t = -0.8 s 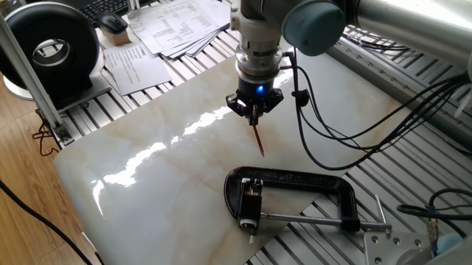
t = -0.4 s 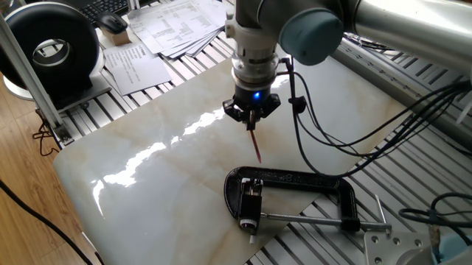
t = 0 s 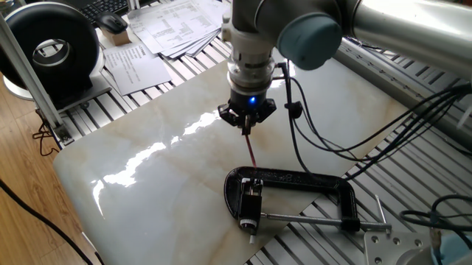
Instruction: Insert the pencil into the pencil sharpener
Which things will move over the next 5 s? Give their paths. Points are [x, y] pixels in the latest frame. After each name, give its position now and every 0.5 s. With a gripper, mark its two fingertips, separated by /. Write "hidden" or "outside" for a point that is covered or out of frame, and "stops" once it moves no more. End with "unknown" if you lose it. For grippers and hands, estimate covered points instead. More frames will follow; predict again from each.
red pencil: [249, 148] [246, 155] [245, 158] [246, 161] [247, 163] stops
gripper: [245, 132]/[245, 132] [241, 139]/[241, 139] [240, 142]/[240, 142] [241, 143]/[242, 143] [242, 145]/[242, 145] [242, 146]/[242, 146] [241, 146]/[242, 146] [241, 146]/[242, 146] [242, 148]/[243, 148] [242, 151]/[242, 151] [242, 152]/[243, 152]

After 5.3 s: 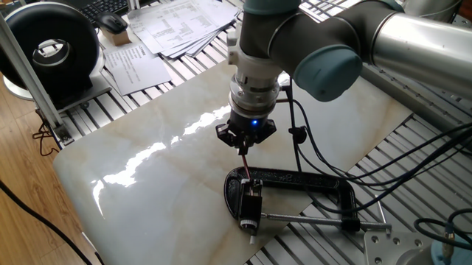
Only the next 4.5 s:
red pencil: [246, 166] [246, 166] [245, 166] [246, 165] [244, 166] [251, 164] [258, 163] [263, 162] stops
gripper: [241, 152]/[244, 151] [239, 151]/[244, 150] [235, 152]/[245, 151] [233, 151]/[250, 147] [229, 153]/[249, 147] [228, 151]/[247, 146] [240, 142]/[241, 141] [242, 135]/[242, 135] [249, 130]/[249, 130] [265, 124]/[265, 124]

